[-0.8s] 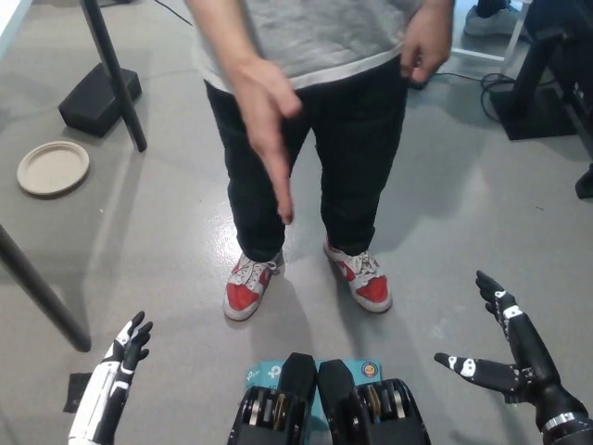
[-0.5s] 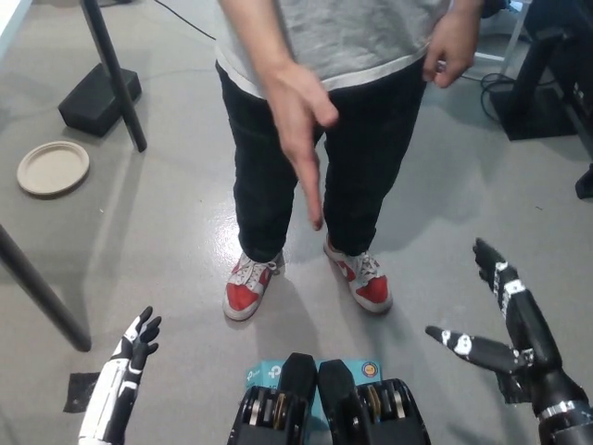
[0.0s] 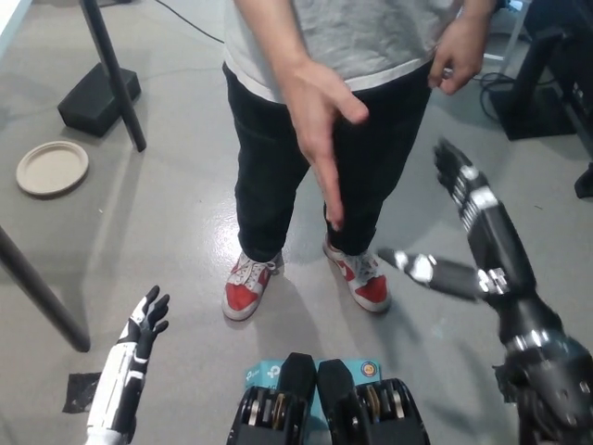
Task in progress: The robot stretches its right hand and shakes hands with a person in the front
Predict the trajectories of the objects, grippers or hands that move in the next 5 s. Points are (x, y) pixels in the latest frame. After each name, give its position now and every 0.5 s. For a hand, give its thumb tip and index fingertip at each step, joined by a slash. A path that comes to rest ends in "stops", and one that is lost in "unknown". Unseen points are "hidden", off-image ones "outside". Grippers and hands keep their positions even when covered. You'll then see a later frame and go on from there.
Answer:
left robot hand: (145, 299)/(157, 286) (145, 305)/(158, 292) (145, 308)/(158, 296) (145, 306)/(158, 294) (145, 302)/(158, 291) (145, 301)/(158, 290) (145, 297)/(158, 284) (145, 295)/(158, 282) (146, 296)/(158, 283) (146, 291)/(159, 278) (146, 287)/(159, 275)
right robot hand: (377, 252)/(442, 140) (323, 216)/(388, 133) (278, 182)/(341, 126) (281, 136)/(332, 103) (297, 85)/(343, 70) (297, 89)/(346, 72) (304, 133)/(340, 112) (304, 107)/(341, 88) (313, 72)/(361, 54) (321, 87)/(365, 68) (328, 114)/(365, 93)
human hand on the left: (364, 116)/(337, 228) (386, 128)/(352, 208) (396, 135)/(360, 191) (377, 111)/(353, 167) (395, 84)/(364, 134) (398, 84)/(370, 137) (381, 116)/(359, 173) (386, 95)/(361, 150) (420, 68)/(385, 124) (422, 75)/(391, 135) (415, 99)/(388, 153)
human hand on the right: (433, 86)/(446, 92) (434, 84)/(447, 89) (434, 82)/(447, 87) (430, 81)/(443, 86) (433, 80)/(446, 85) (433, 80)/(446, 85) (433, 73)/(445, 79) (428, 72)/(440, 78) (429, 72)/(441, 77) (423, 80)/(436, 80) (423, 75)/(436, 77)

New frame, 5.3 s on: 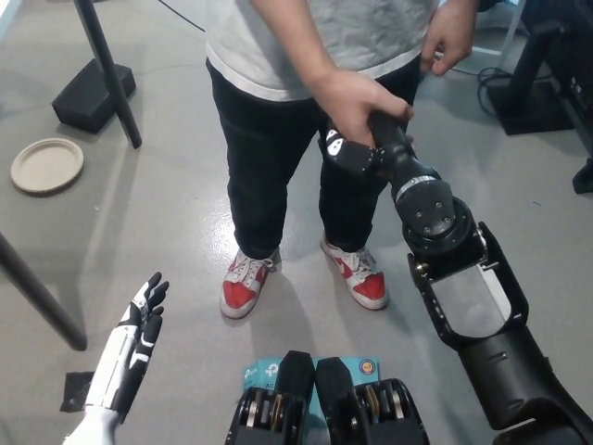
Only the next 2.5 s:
right robot hand: (332, 131)/(364, 109) (309, 155)/(339, 43) (372, 170)/(415, 36) (432, 283)/(478, 189) (424, 334)/(471, 259) (413, 337)/(462, 259)
human hand on the left: (411, 115)/(385, 165) (363, 98)/(359, 199) (298, 110)/(281, 181) (185, 96)/(177, 120) (74, 104)/(53, 119) outside
human hand on the right: (424, 70)/(436, 74) (423, 75)/(435, 80) (423, 81)/(435, 86) (401, 88)/(412, 94) (370, 80)/(382, 86) (345, 64)/(358, 71)

